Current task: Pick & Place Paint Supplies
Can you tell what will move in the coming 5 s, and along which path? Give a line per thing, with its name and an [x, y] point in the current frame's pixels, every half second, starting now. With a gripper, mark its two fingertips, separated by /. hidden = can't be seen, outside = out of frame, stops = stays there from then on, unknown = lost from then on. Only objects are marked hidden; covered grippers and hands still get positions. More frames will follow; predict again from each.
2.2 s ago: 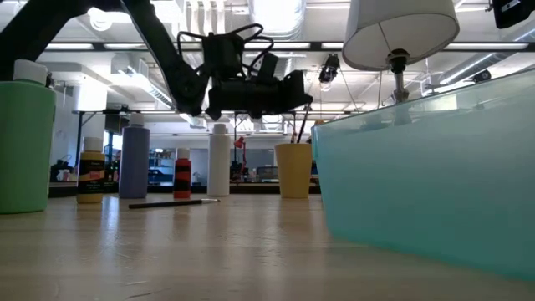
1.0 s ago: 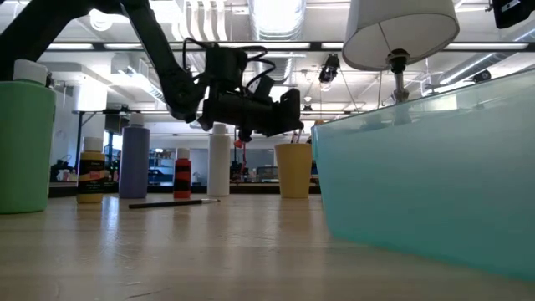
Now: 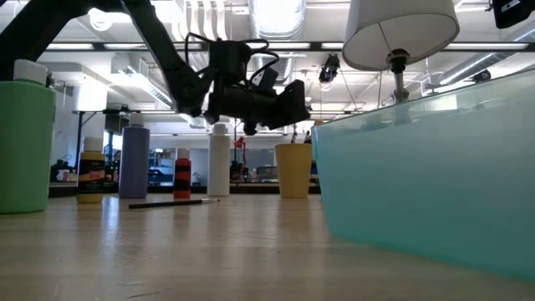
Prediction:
robot's left gripper: [301, 119]/[307, 116] [310, 105]/[315, 101] [320, 62]/[324, 57] [310, 3]/outside [262, 16]/[267, 14] [228, 63]/[233, 62] [217, 91]/[223, 90] [221, 119]/[227, 117] [228, 142]/[232, 141] [226, 168]/[231, 168] [219, 186]/[225, 187]

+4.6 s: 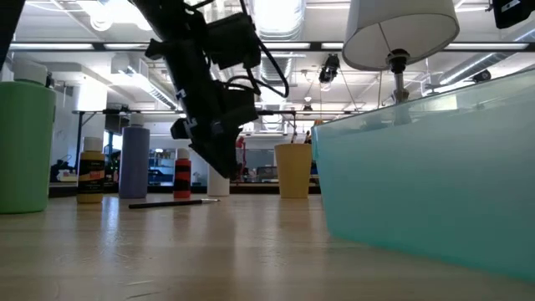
black paintbrush with silver ferrule: [172, 203] [172, 203] [172, 203] [172, 201] [188, 195] [215, 188] [255, 174] [274, 167] [275, 163] [277, 155] [278, 148]
robot's left gripper: [225, 173]/[230, 173] [218, 189]/[224, 190] [212, 196]/[218, 197] [213, 197]/[217, 198] [221, 196]/[221, 196] [249, 177]/[249, 177] [286, 140]/[286, 140] [296, 125]/[296, 125] [289, 131]/[289, 131] [287, 118]/[287, 118] [285, 109]/[285, 109]

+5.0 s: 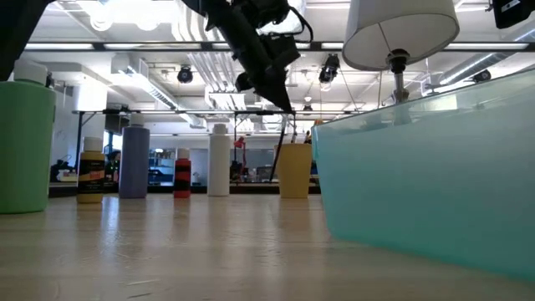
black paintbrush with silver ferrule: [278, 148] [285, 141] [292, 134] [295, 135] [294, 147] [292, 159] stops
robot's left gripper: [285, 109]/[285, 109] [289, 57]/[289, 57] [293, 82]/[293, 82] [292, 104]/[292, 104] [291, 118]/[291, 118] [288, 126]/[288, 126] [287, 127]/[290, 126] [294, 105]/[298, 104] [297, 84]/[301, 81] [295, 62]/[299, 59] [278, 25]/[282, 21]

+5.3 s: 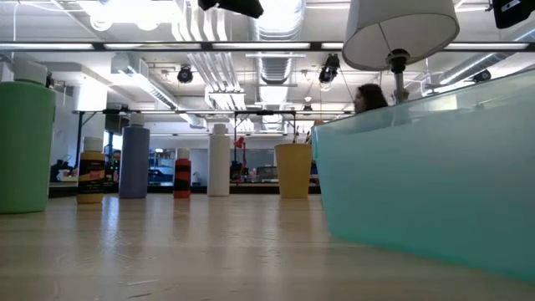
robot's left gripper: [256, 19]/[259, 16] [217, 39]/[221, 40] [205, 72]/[210, 75] [243, 86]/[248, 85] [254, 39]/[257, 35] [206, 46]/[206, 41] [200, 48]/[200, 44] stops

